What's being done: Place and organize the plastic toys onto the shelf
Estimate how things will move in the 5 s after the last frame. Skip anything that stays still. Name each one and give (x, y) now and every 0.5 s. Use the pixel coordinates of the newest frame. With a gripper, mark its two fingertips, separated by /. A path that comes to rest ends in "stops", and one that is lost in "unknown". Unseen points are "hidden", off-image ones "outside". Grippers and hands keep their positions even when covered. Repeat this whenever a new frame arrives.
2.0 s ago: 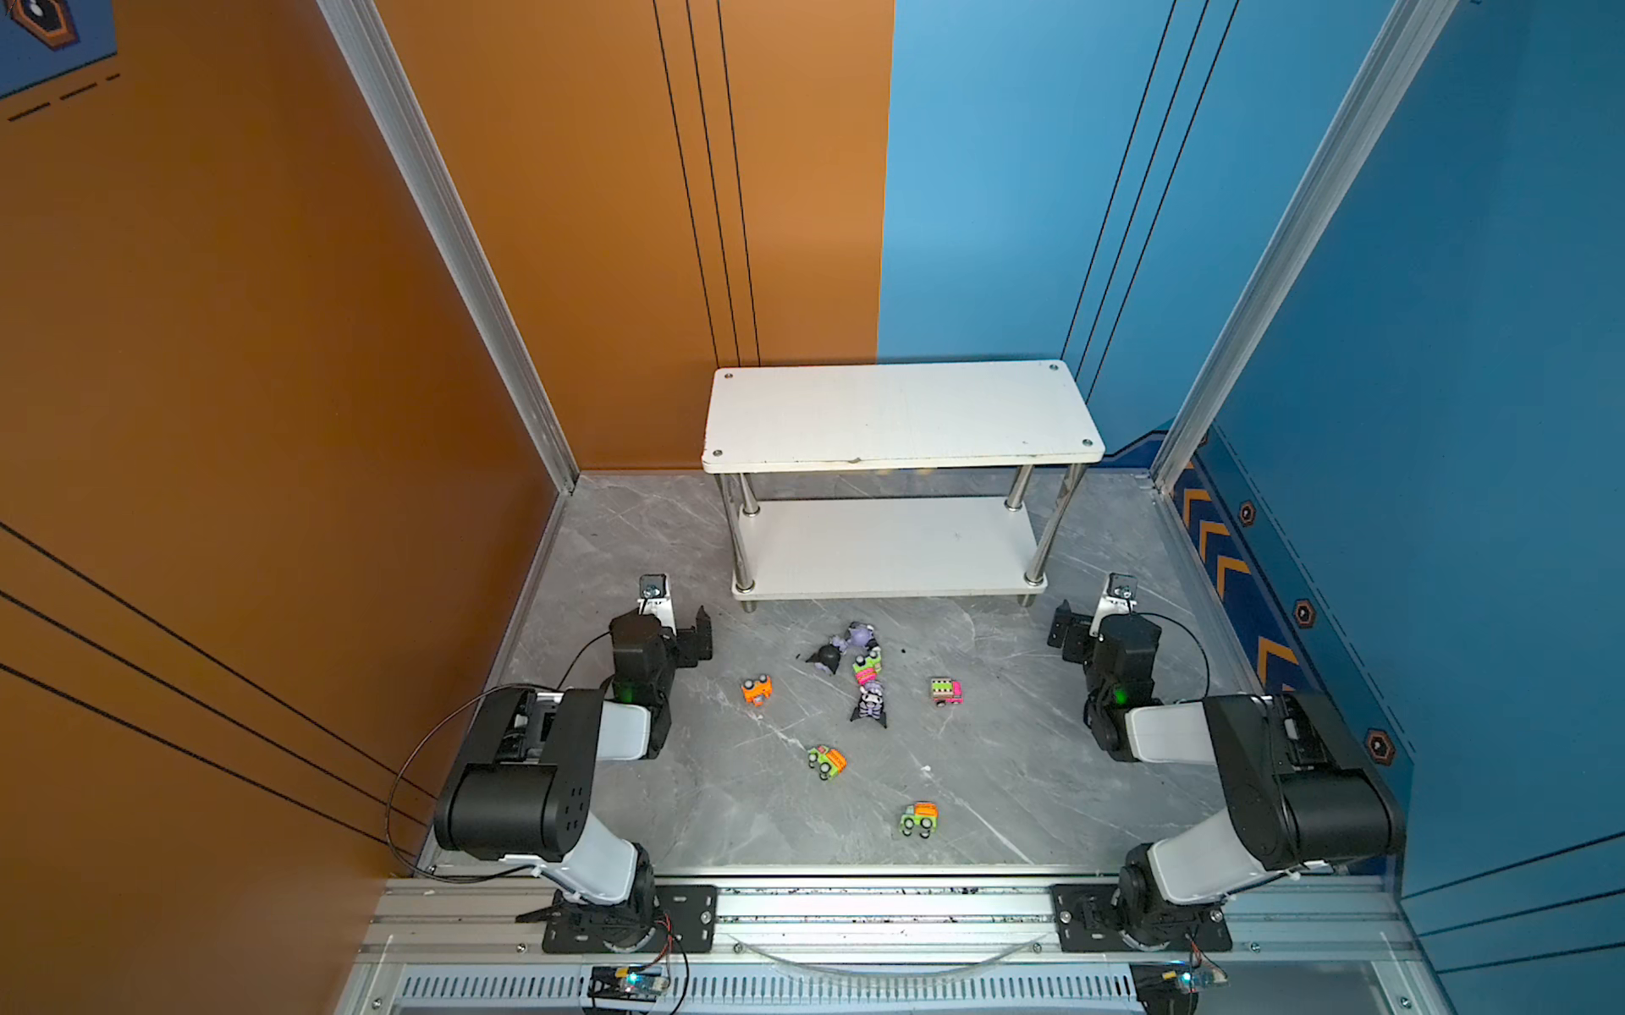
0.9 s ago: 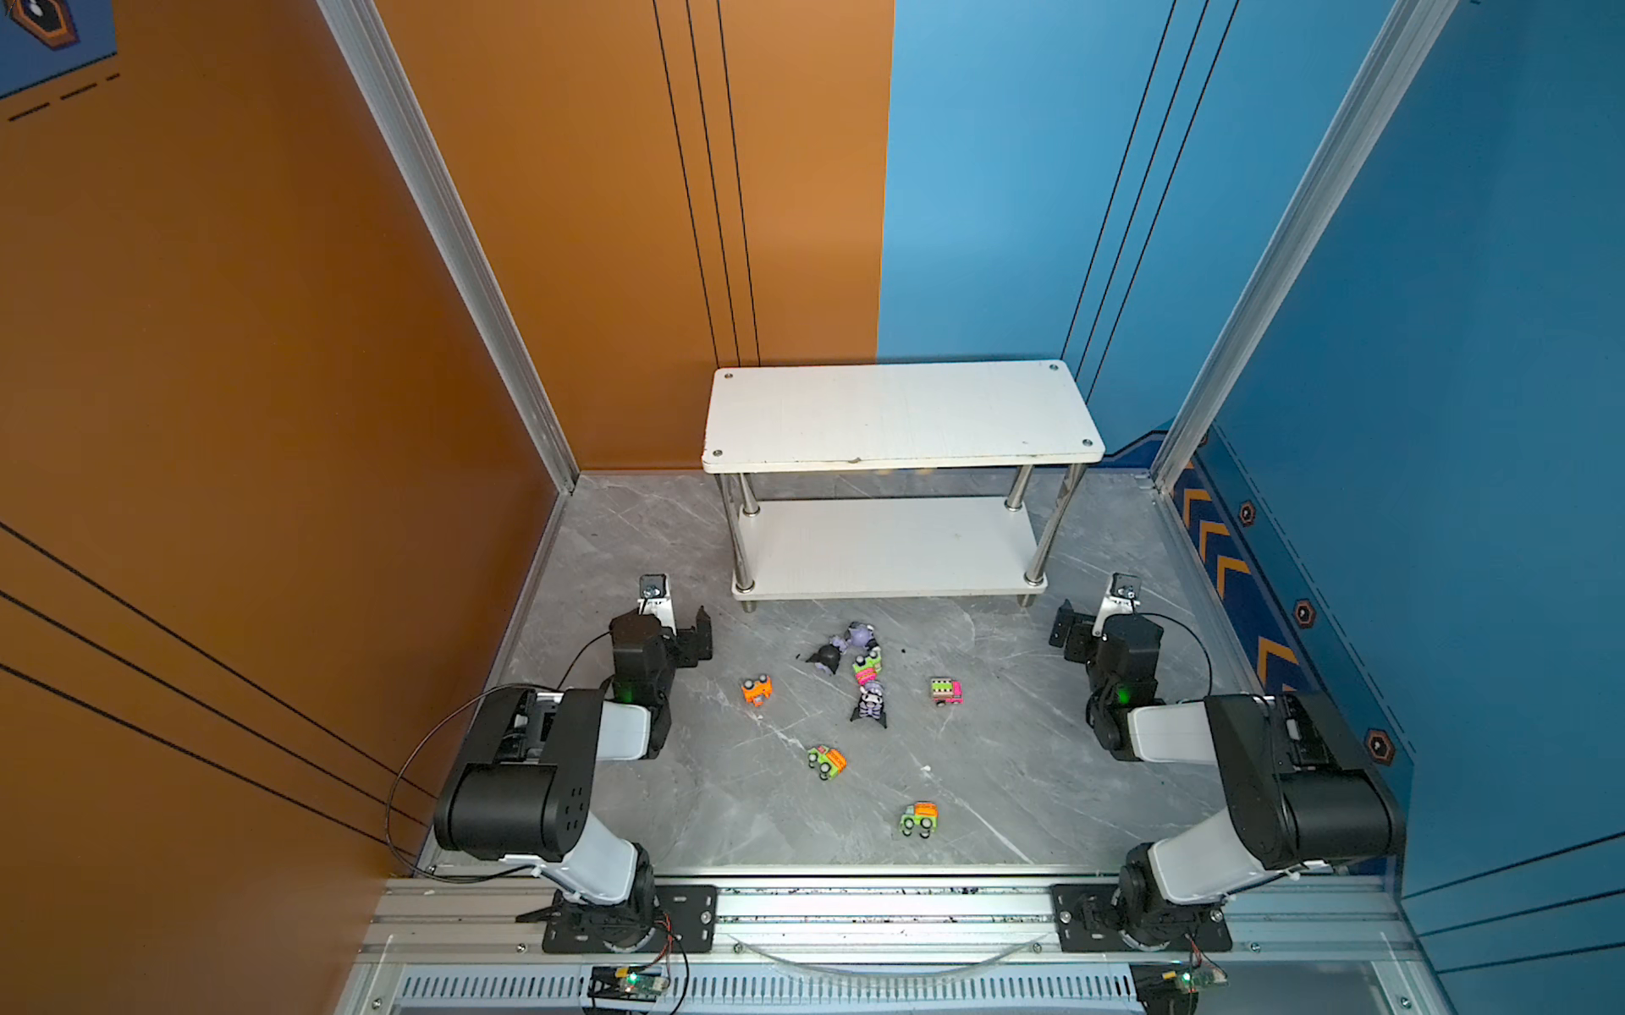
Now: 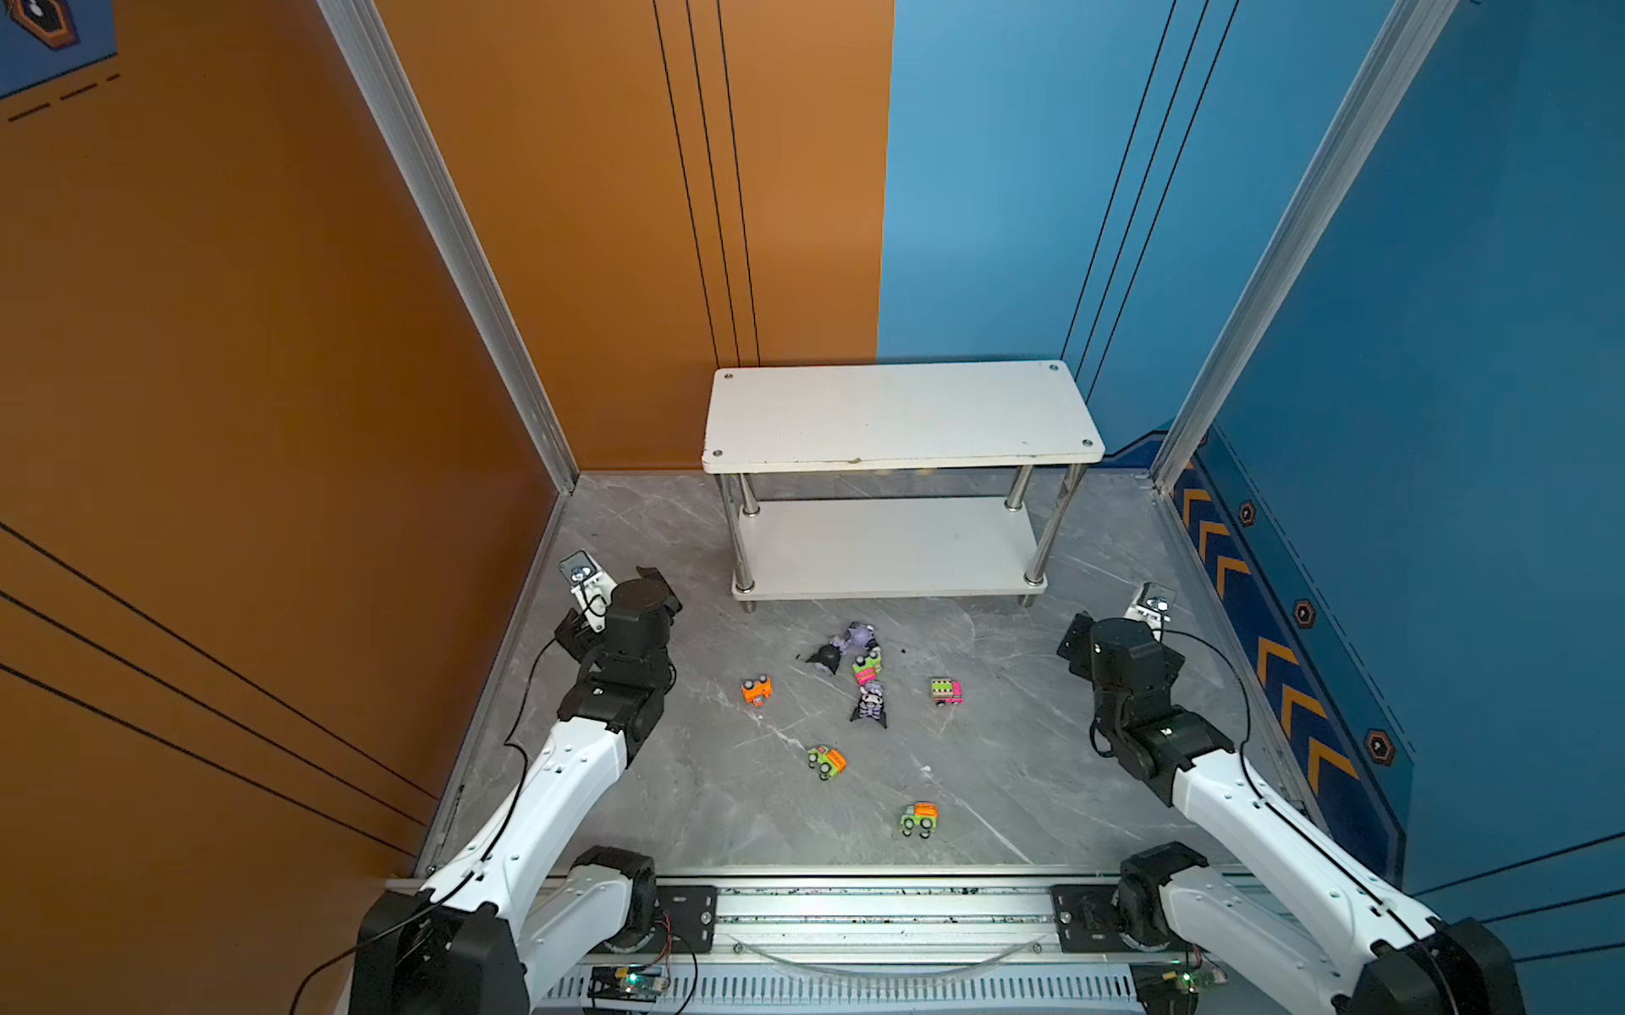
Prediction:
robot's left gripper: (578, 610)/(638, 572) (695, 596)/(702, 594) (769, 625)/(770, 625) (858, 624)/(865, 625) (883, 639)/(890, 641) (881, 633)/(890, 635) (834, 620)/(841, 621) (794, 610)/(801, 610) (799, 617)/(806, 617) (806, 616)/(814, 616) (820, 619)/(829, 619)
robot's right gripper: (1084, 617)/(1146, 642) (1036, 628)/(1066, 635) (958, 646)/(958, 646) (944, 675)/(945, 674) (950, 674)/(952, 674) (936, 692)/(980, 683) (871, 707)/(905, 690) (835, 710)/(840, 706) (856, 703)/(862, 699) (869, 672)/(879, 665) (904, 675)/(908, 673)

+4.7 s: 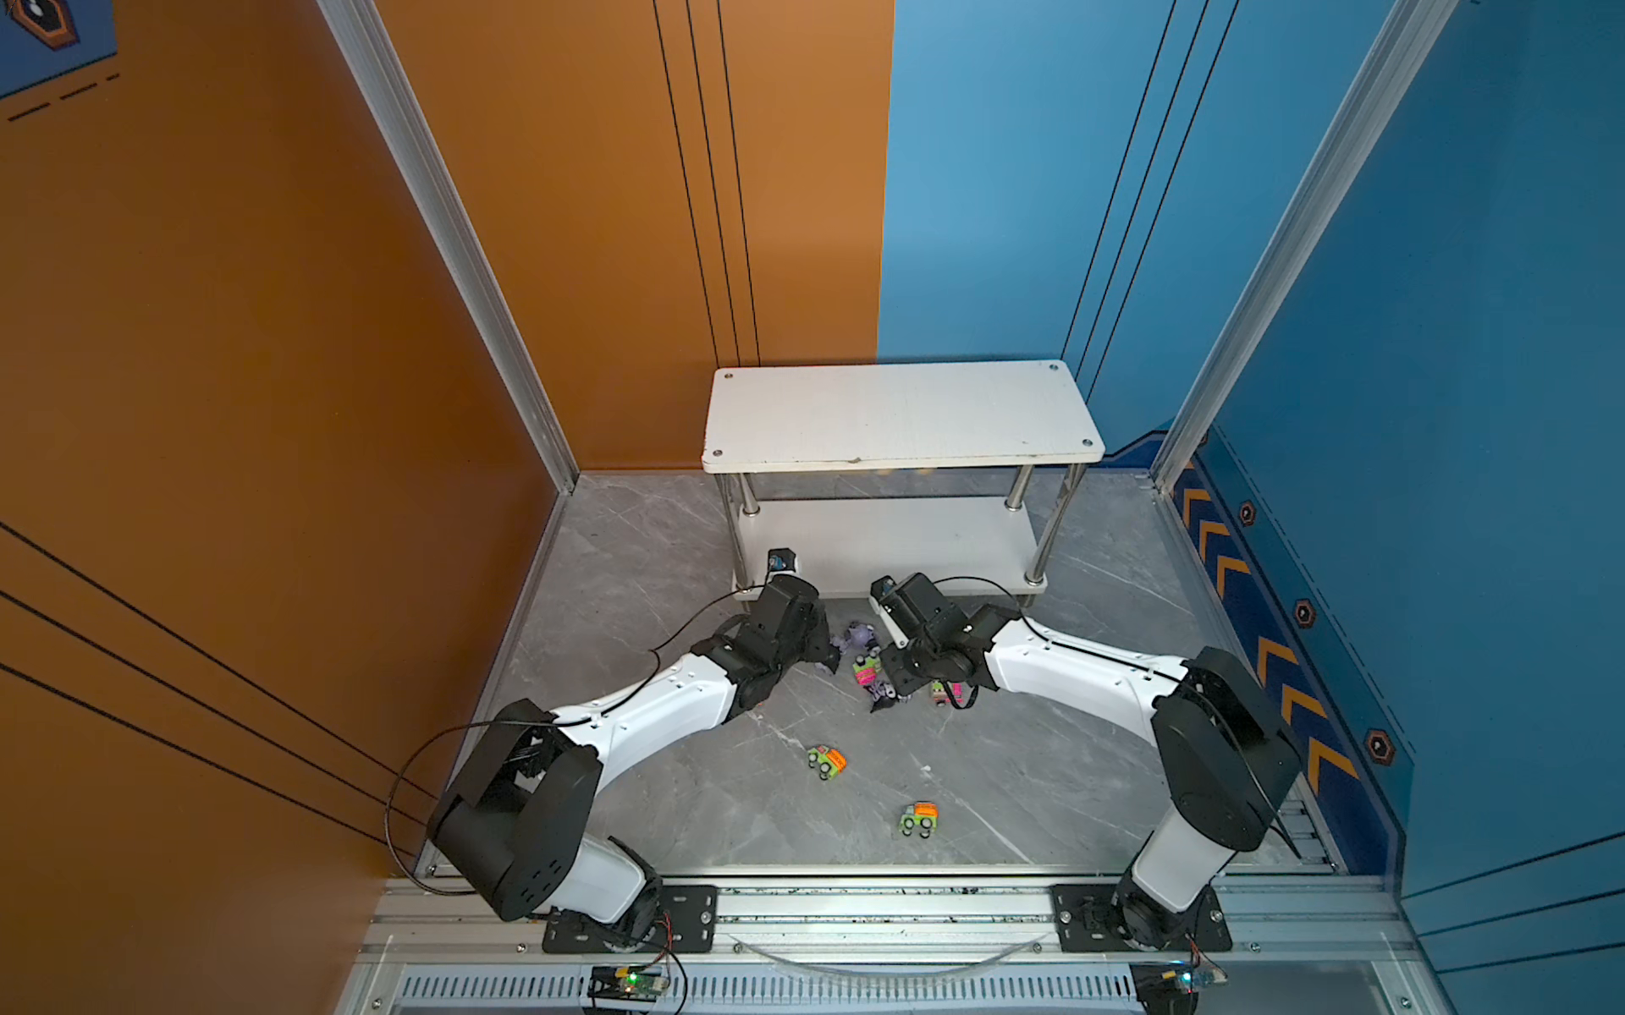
black and white figurine with purple bow: (884, 695) (884, 697) (881, 704) (886, 714) hidden (886, 721) (889, 717) hidden (906, 568) (902, 562) (895, 553)
robot's left gripper: (808, 617)/(816, 617) (859, 632)/(867, 633) (854, 619)/(862, 620) (839, 606)/(847, 607) (824, 602)/(833, 602) (817, 604)/(827, 604) (814, 602)/(825, 603) (812, 602)/(825, 602) (804, 596)/(832, 595) (880, 596)/(917, 612) (897, 581)/(916, 593)
robot's right gripper: (895, 664)/(900, 661) (898, 668)/(902, 666) (906, 696)/(911, 693) (896, 698)/(926, 681) (864, 722)/(918, 700) (864, 716)/(902, 702) (864, 718)/(899, 707) (864, 709)/(886, 701) (882, 614)/(904, 608) (889, 551)/(904, 553) (880, 547)/(891, 550)

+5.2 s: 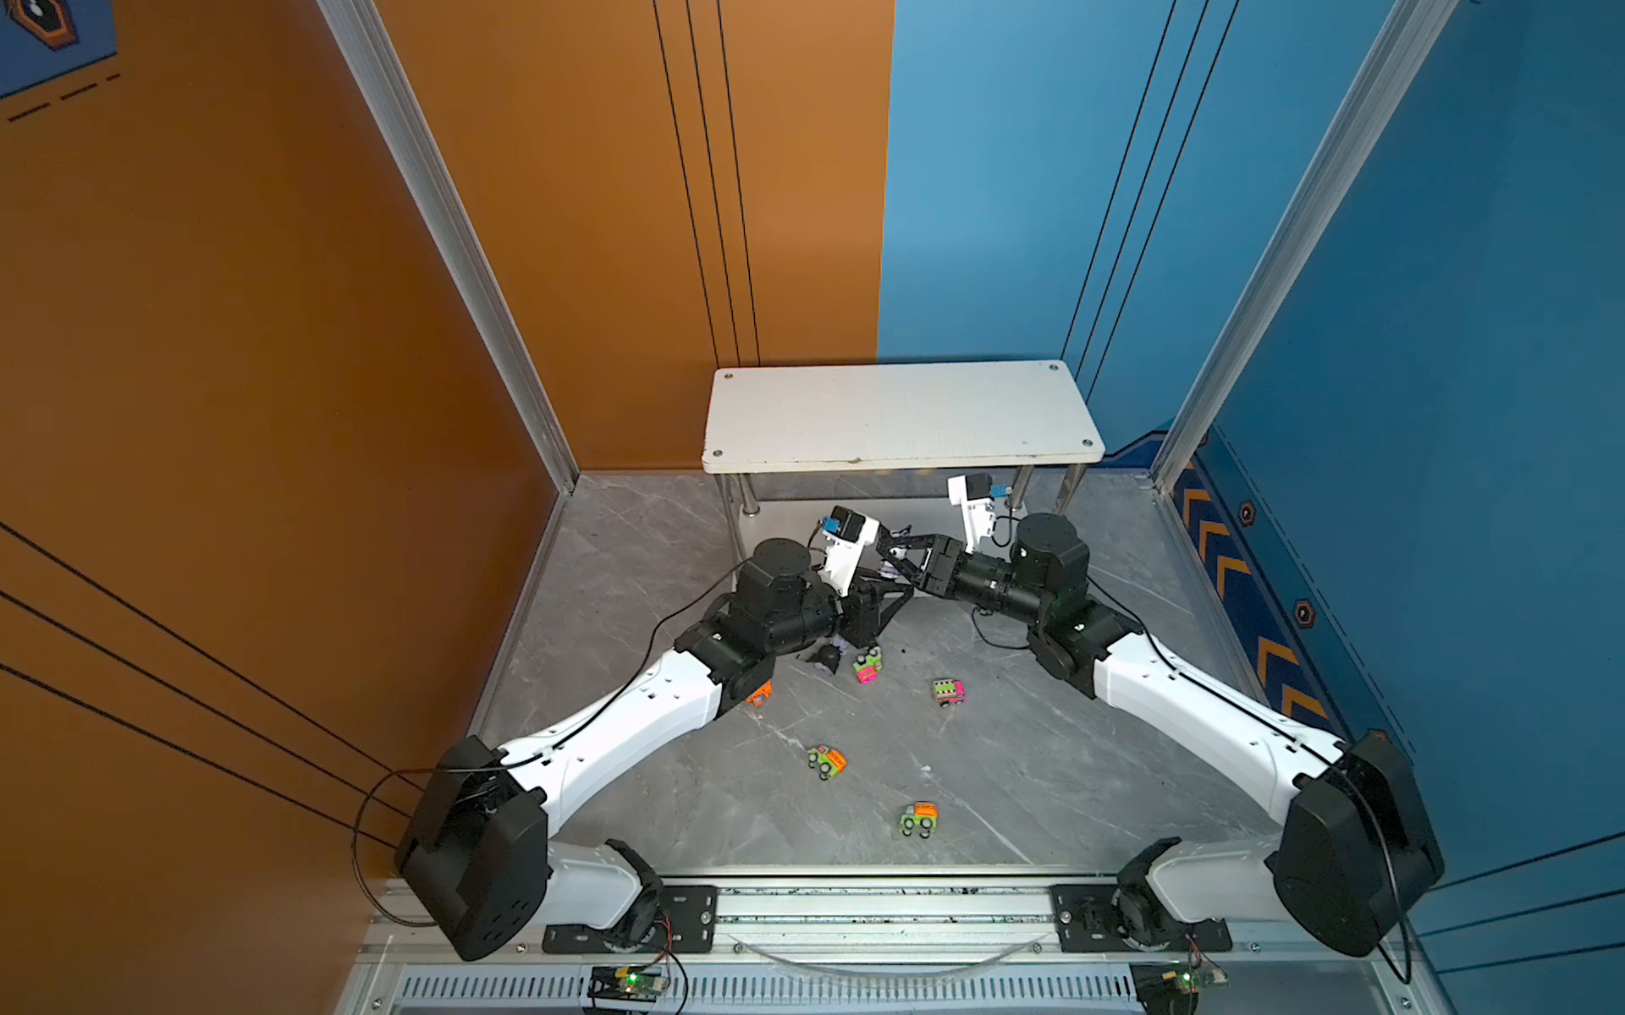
robot's left gripper: (895, 579)/(913, 591) (887, 564)/(900, 572) (890, 566)/(902, 574) (912, 574)/(924, 586) (910, 579)/(922, 592) (904, 569)/(933, 598) (844, 564)/(901, 608) (813, 561)/(874, 599) stops
robot's right gripper: (879, 547)/(889, 550) (874, 548)/(882, 551) (872, 552)/(894, 560) (883, 544)/(917, 550) (897, 555)/(919, 557) (900, 554)/(922, 556) (936, 560)/(965, 558) (956, 549)/(983, 550) stops

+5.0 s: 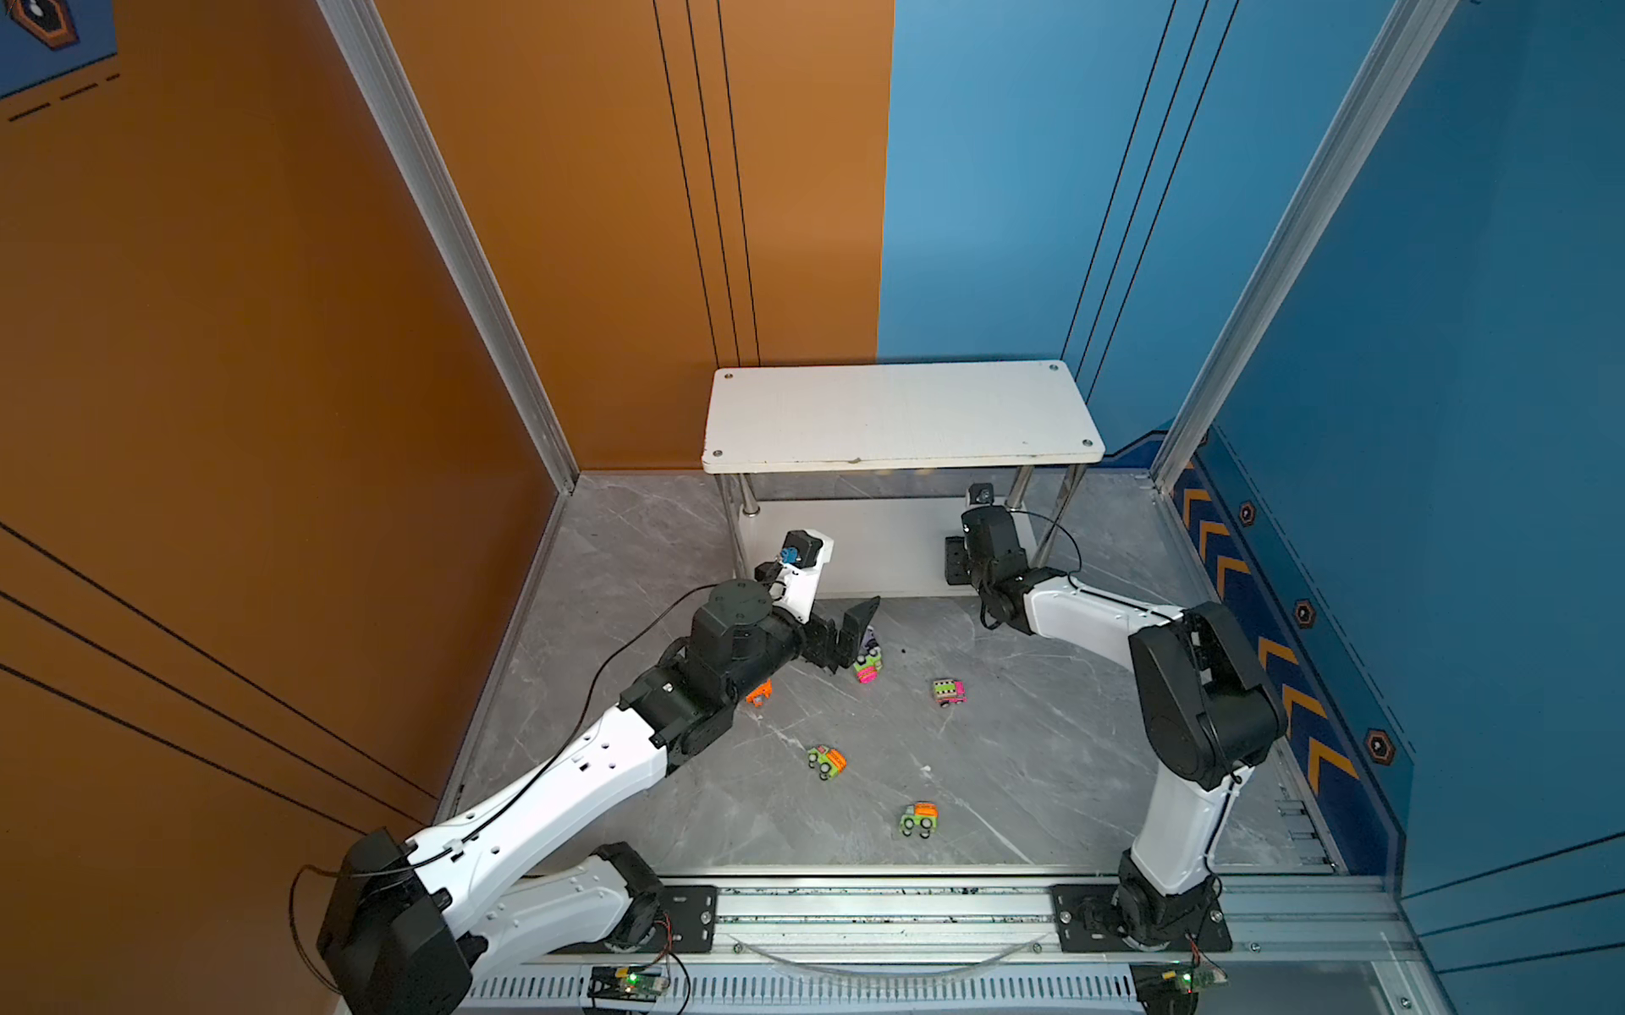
black hooded figurine: (825, 655) (825, 655) (825, 655) (825, 655) (825, 655) hidden hidden hidden (837, 694) stops
robot's left gripper: (816, 565)/(876, 600) (815, 565)/(875, 599) (815, 565)/(875, 599) (796, 560)/(859, 591) (766, 592)/(813, 602) (709, 587)/(757, 586) (715, 592)/(761, 590) (727, 594)/(769, 593) stops
robot's right gripper: (952, 545)/(983, 544) (950, 549)/(987, 548) (944, 546)/(990, 546) (944, 567)/(982, 564) (831, 640)/(862, 621) (797, 668)/(826, 641) (795, 676)/(819, 653) (821, 703)/(847, 675) (837, 720)/(838, 720) (864, 706)/(865, 706) (861, 675)/(863, 674)

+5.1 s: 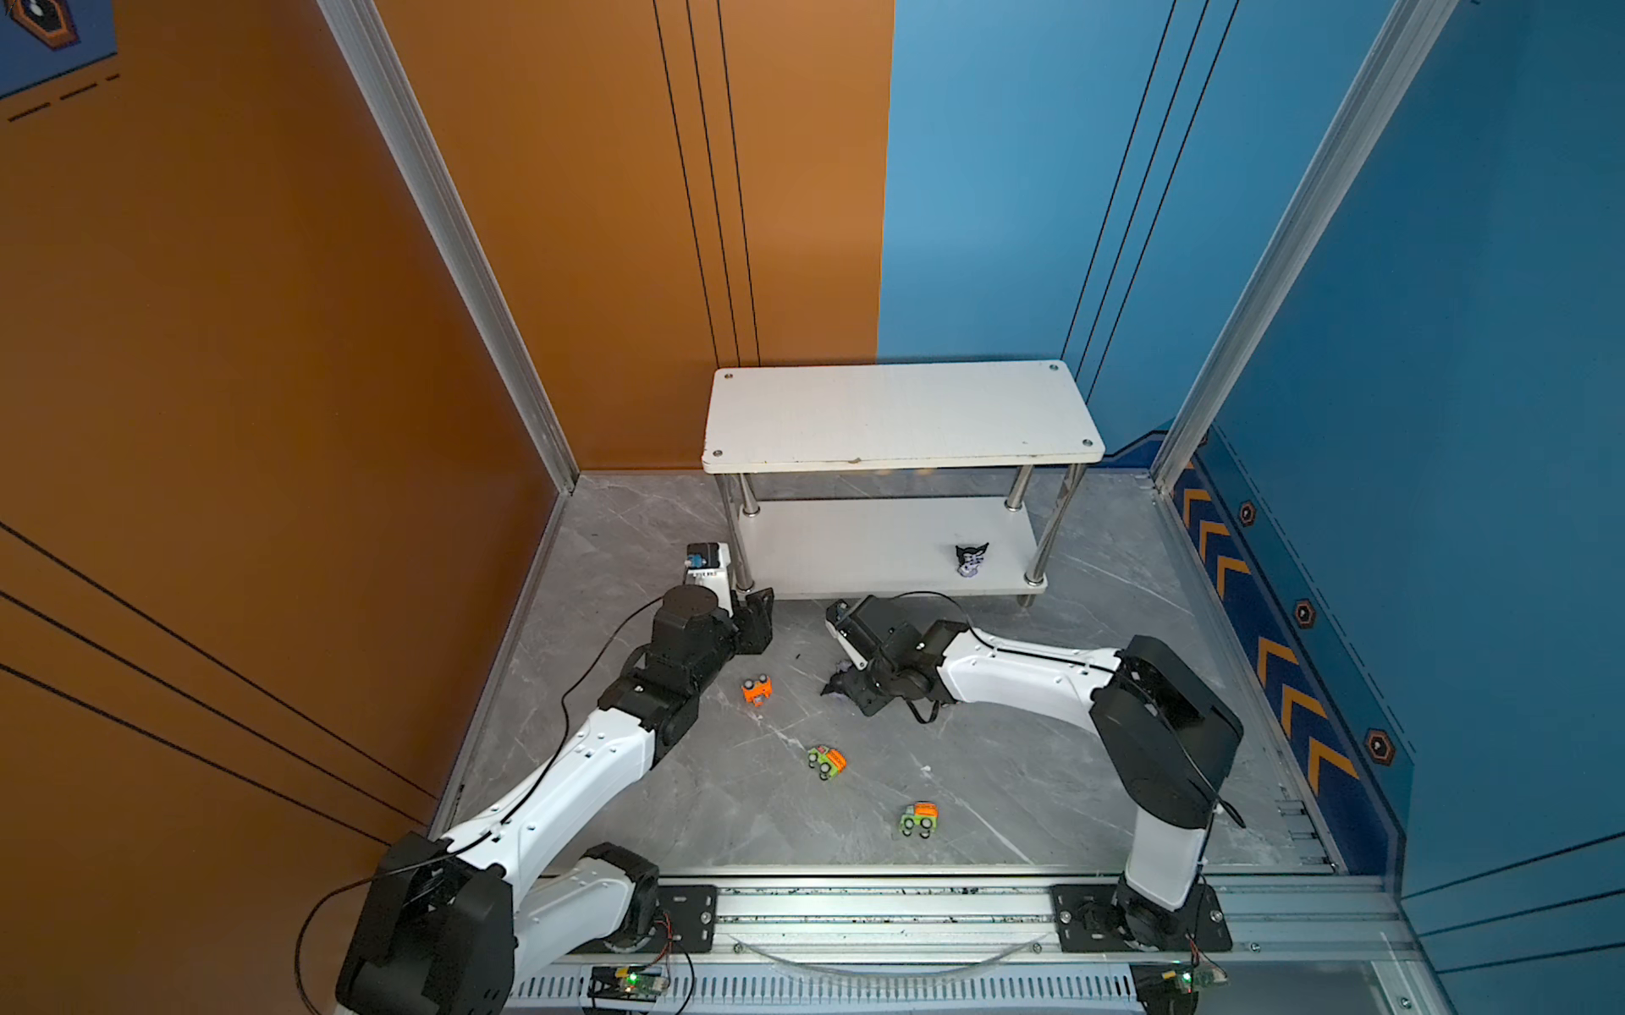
black hooded figurine: (840, 683) hidden hidden hidden hidden (835, 637) (841, 619) (851, 590) stops
robot's left gripper: (737, 594)/(771, 592) (731, 589)/(769, 587) (729, 588)/(767, 586) (730, 589)/(768, 587) (728, 589)/(767, 587) (729, 590)/(774, 590) (751, 602)/(804, 613) (823, 608)/(872, 648) (853, 587)/(885, 619) (853, 579)/(881, 609) (834, 561)/(868, 601)
robot's right gripper: (857, 683)/(865, 677) (825, 693)/(856, 666) (818, 693)/(847, 663) (813, 690)/(844, 660) (809, 676)/(833, 658) (819, 669)/(843, 663) (826, 604)/(842, 609) (836, 572)/(845, 582) stops

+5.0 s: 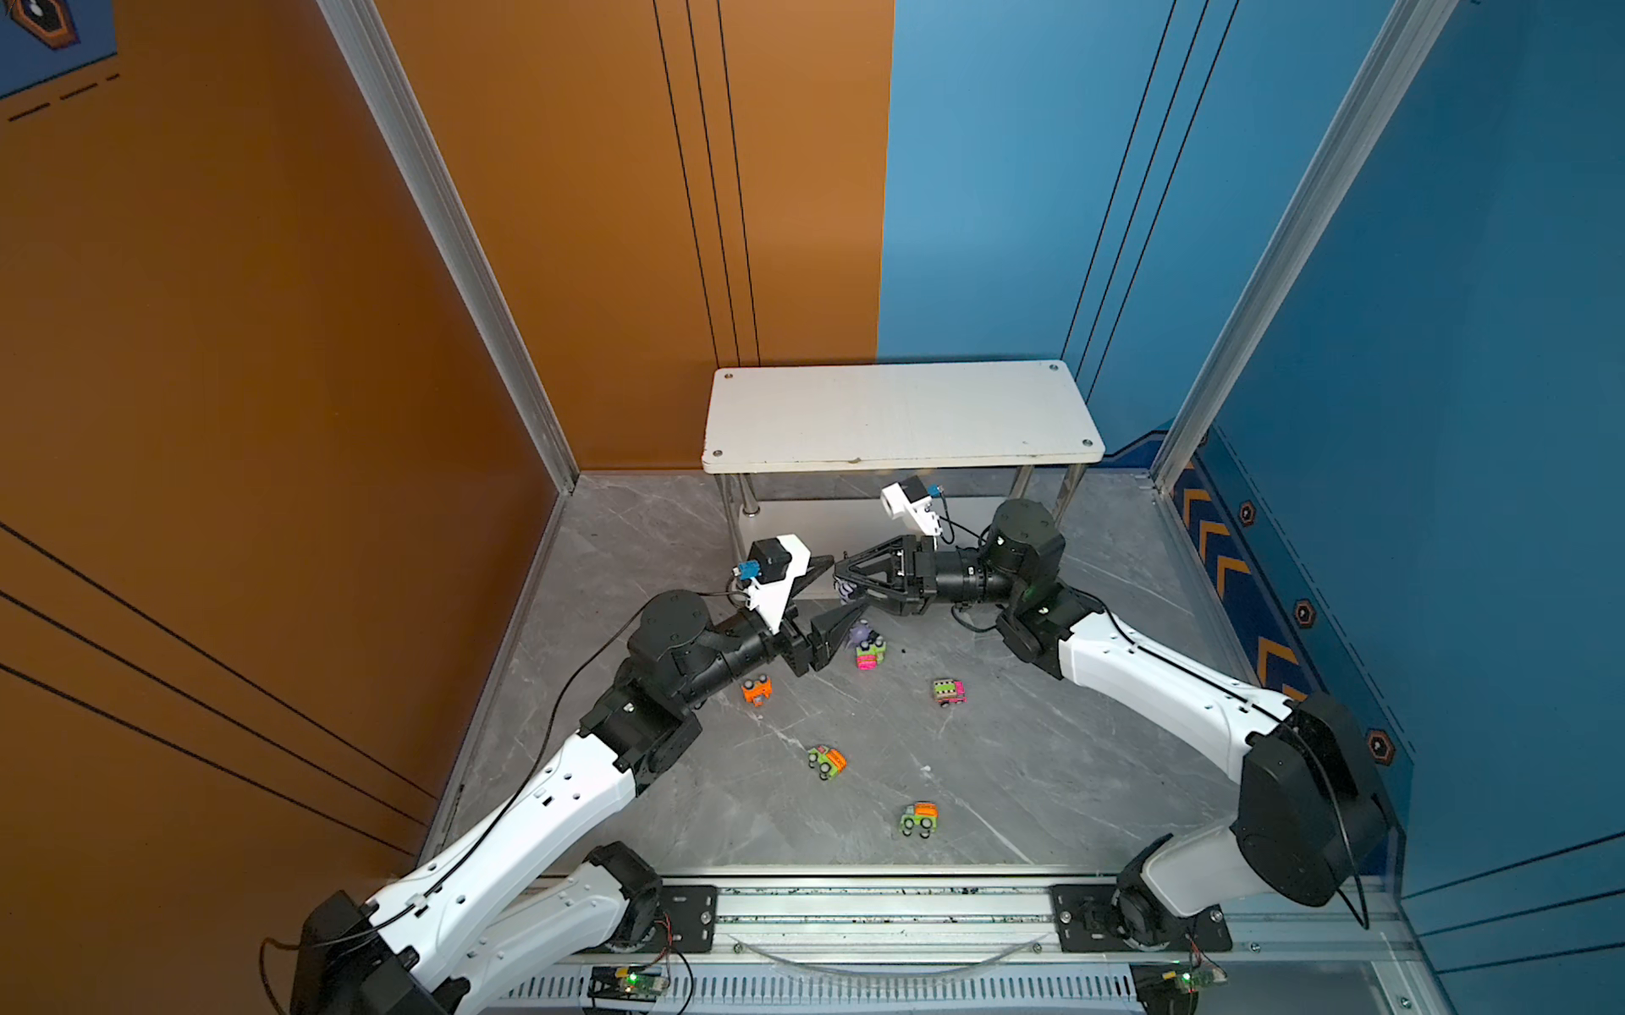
black hooded figurine: (848, 586) (843, 591) (845, 596) (849, 605) (852, 616) (854, 618) stops
robot's left gripper: (834, 561)/(868, 601) (853, 579)/(870, 601) (854, 586)/(871, 608) (853, 589)/(872, 610) (858, 602)/(876, 623) (856, 595)/(883, 627) (859, 601)/(877, 621) (828, 575)/(866, 611) (828, 586)/(859, 621) (852, 610)/(868, 638) (865, 627)/(869, 634)
robot's right gripper: (836, 572)/(836, 584) (832, 578)/(832, 592) (833, 579)/(848, 589) (856, 610)/(886, 593) (838, 612)/(859, 597) (851, 597)/(851, 597) stops

